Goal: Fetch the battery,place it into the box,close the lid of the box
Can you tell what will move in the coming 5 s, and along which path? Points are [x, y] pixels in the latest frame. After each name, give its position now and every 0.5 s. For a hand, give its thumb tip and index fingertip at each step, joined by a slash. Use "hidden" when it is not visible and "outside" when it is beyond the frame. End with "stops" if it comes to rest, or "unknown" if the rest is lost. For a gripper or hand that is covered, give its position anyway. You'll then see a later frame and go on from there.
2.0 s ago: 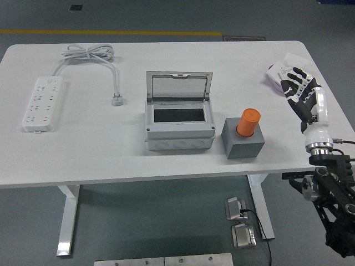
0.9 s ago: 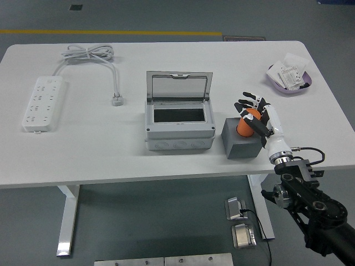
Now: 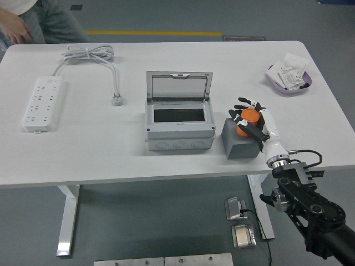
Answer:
orange cylindrical battery: [248, 122] [248, 122] [248, 123] [246, 124] [245, 123] [245, 116] [228, 107] [192, 99] [178, 96] [176, 104] [178, 107]
black and white robot hand: [230, 111]/[239, 99] [231, 114]/[239, 100] [238, 124]/[238, 102] [235, 125]/[235, 109] [234, 122]/[233, 108] [233, 115]/[231, 100] [214, 110]/[210, 96] [179, 109]/[174, 94] [167, 107]/[160, 92] [166, 115]/[159, 100] [169, 119]/[161, 103]
human hand on the left: [29, 30]/[30, 40] [108, 6]/[109, 14] [120, 2]/[121, 12] outside outside outside outside outside outside outside [129, 19]/[123, 20]

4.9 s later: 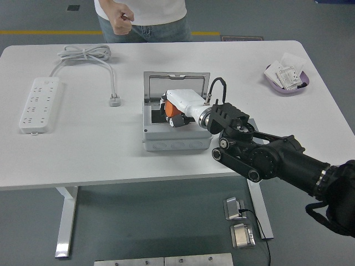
orange cylindrical battery: [177, 109] [178, 102] [172, 114] [169, 120] [169, 119] stops
transparent hinged box lid: [176, 86] [176, 86] [176, 86] [176, 86] [176, 86] [176, 86] [176, 88] [175, 97] [176, 109] [177, 112] [177, 112]
black and white robot hand: [169, 120]/[161, 104] [168, 113]/[161, 98] [158, 113]/[158, 92] [151, 103]/[157, 79] [157, 80]/[164, 59] [167, 74]/[175, 58] [167, 87]/[174, 71] [163, 102]/[168, 83] [160, 123]/[165, 100] [179, 104]/[181, 85] [228, 64]/[229, 41]
human hand on the left: [133, 19]/[126, 21] [115, 15]/[109, 18] [106, 18]/[102, 22] [98, 24]/[95, 27] [96, 27]/[93, 29] [102, 31]/[101, 32] [129, 37]/[125, 40] [140, 68]/[128, 82] [153, 82]/[138, 99] [129, 31]/[125, 37] outside
human hand on the right: outside [159, 76]/[164, 89] [161, 76]/[165, 90] [162, 76]/[165, 92] [162, 76]/[165, 95] [162, 77]/[164, 96] [165, 76]/[164, 96] [167, 73]/[164, 95] [167, 71]/[164, 96] [164, 68]/[162, 88] [151, 49]/[153, 58]

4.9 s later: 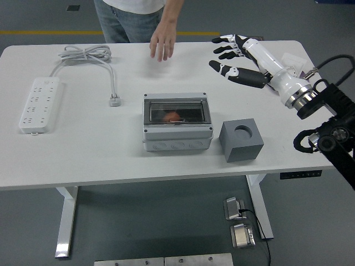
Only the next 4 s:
black and white robot hand: [210, 63]/[212, 41] [301, 66]/[298, 41] [354, 69]/[352, 43] [354, 72]/[354, 46] [354, 69]/[354, 43] [354, 65]/[354, 40] [349, 62]/[352, 33] [334, 71]/[334, 43] [336, 73]/[334, 43]

